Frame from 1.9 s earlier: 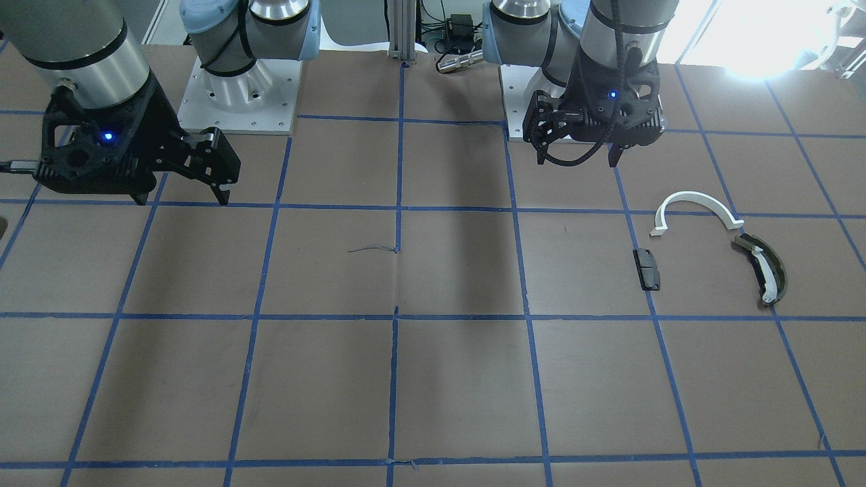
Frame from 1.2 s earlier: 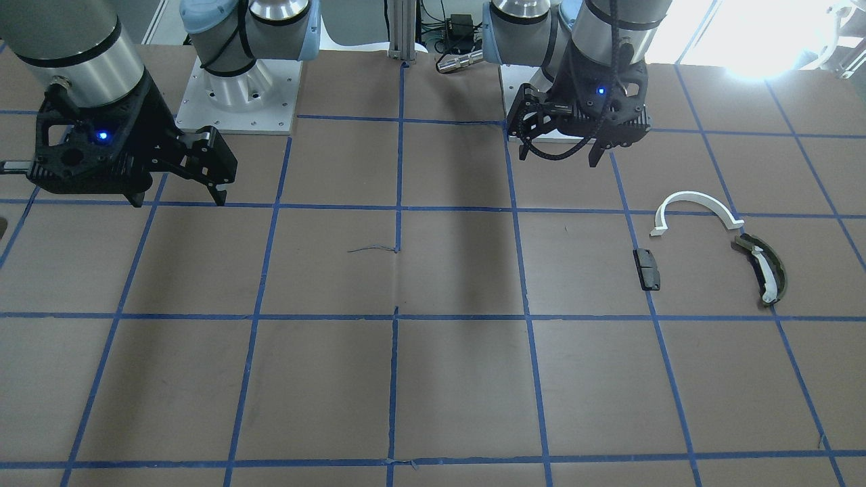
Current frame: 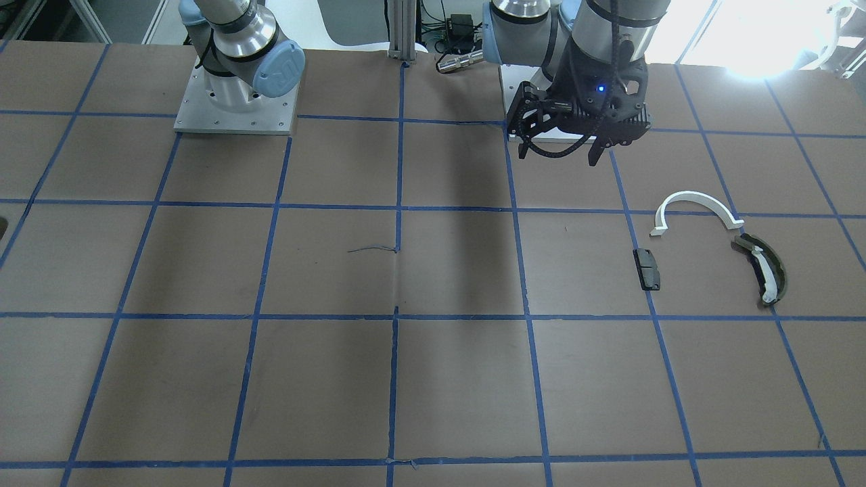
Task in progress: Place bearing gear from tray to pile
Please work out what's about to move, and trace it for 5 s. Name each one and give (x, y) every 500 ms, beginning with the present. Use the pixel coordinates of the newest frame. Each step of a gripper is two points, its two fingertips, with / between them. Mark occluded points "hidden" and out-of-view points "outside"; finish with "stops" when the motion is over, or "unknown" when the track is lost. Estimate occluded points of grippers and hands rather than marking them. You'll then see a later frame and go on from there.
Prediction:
robot's right gripper: outside outside outside outside outside outside outside outside outside (67, 270)/(52, 270) (233, 282)/(220, 278)

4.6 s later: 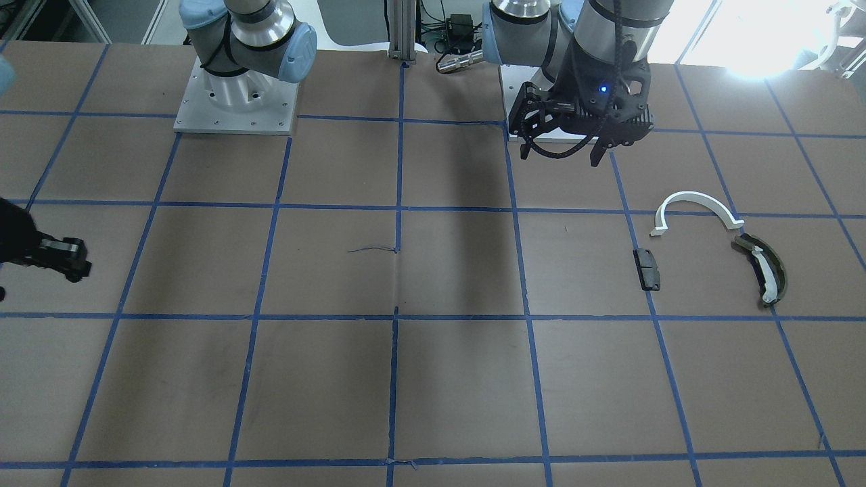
robot's left gripper: (588, 163)/(525, 156) (588, 163)/(525, 156) (589, 163)/(526, 156) (589, 163)/(526, 157) (589, 163)/(525, 156) (586, 164)/(523, 158) (512, 187)/(451, 177) (452, 254)/(394, 244) (417, 303)/(363, 293) (411, 321)/(359, 314) (413, 324)/(367, 320)
robot's right gripper: (84, 271)/(70, 270) (251, 285)/(238, 281) (371, 308)/(361, 301) (397, 314)/(385, 305) (389, 324)/(349, 299) (231, 298)/(176, 280) (41, 279)/outside outside outside outside outside

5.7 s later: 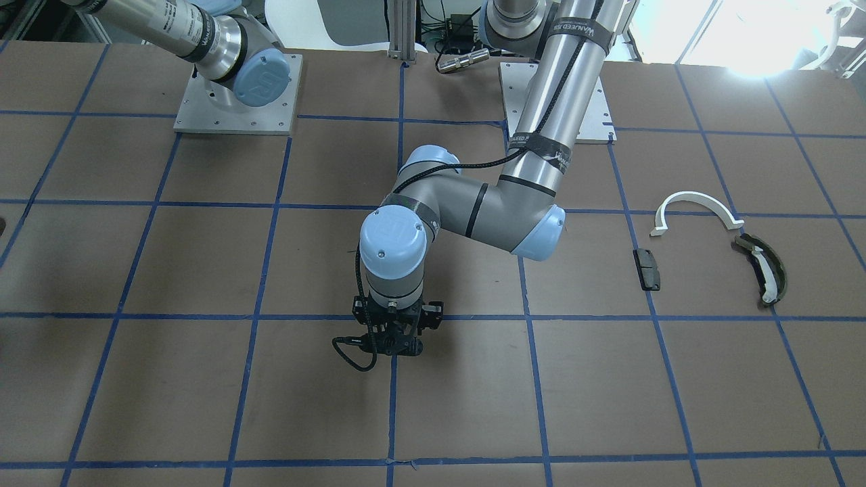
robot's left gripper: (418, 330)/(380, 327) (412, 333)/(384, 331) (405, 333)/(398, 333) (475, 350)/(468, 350) (627, 333)/(619, 331) (723, 300)/(716, 298) (718, 288)/(712, 286) (715, 290)/(701, 286) (729, 297)/(691, 285) (679, 321)/(634, 307) (534, 344)/(484, 332)
robot's right gripper: outside outside outside (69, 221)/(56, 215) (206, 276)/(194, 269) (332, 304)/(322, 296) (387, 315)/(378, 307) (396, 317)/(386, 309) (402, 322)/(374, 302) (350, 319)/(301, 295) (275, 270)/(213, 256)

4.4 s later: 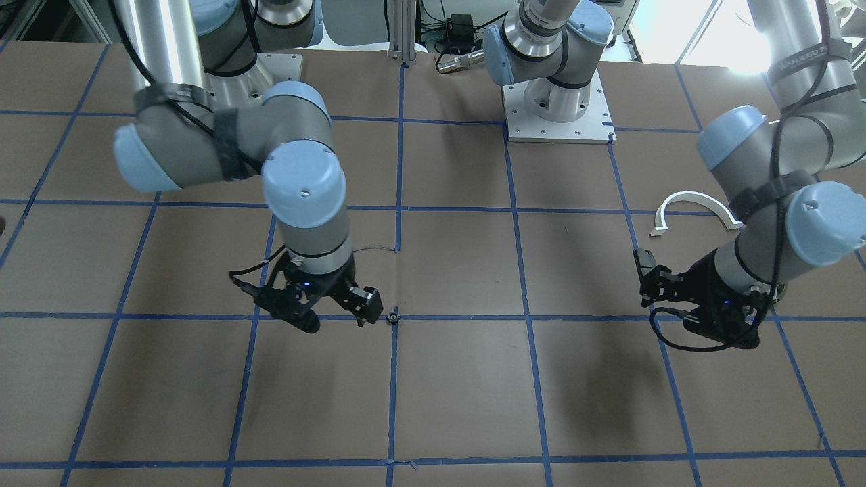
robot's left gripper: (690, 316)/(647, 302) (559, 342)/(510, 328) (441, 342)/(390, 336) (421, 328)/(373, 324) (418, 322)/(375, 319) (408, 325)/(389, 323) (412, 330)/(400, 329) (502, 335)/(490, 333) (642, 300)/(629, 297) (727, 298)/(715, 294) (714, 312)/(703, 308)
robot's right gripper: (365, 321)/(319, 297) (280, 282)/(220, 267) (268, 227)/(198, 219) (267, 207)/(197, 202) stops

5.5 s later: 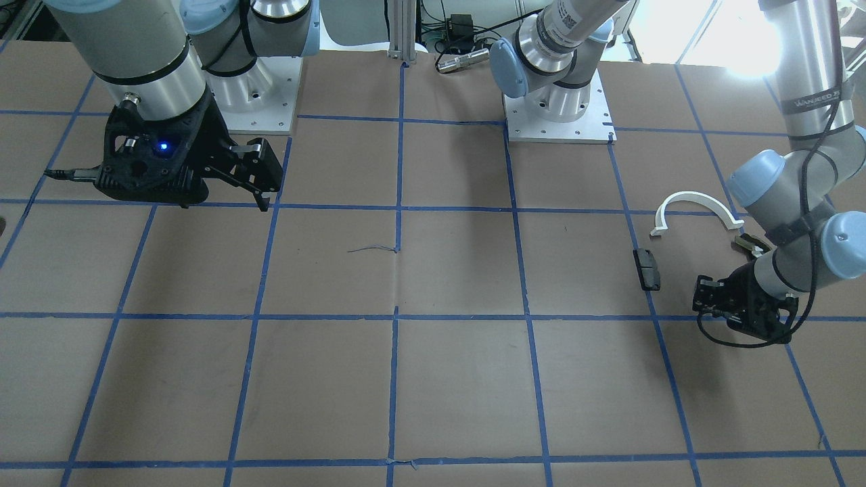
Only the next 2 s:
robot's left gripper: (710, 312)/(694, 307) (733, 319)/(703, 310) (714, 341)/(658, 325) (617, 270)/(553, 256) (586, 201)/(518, 190)

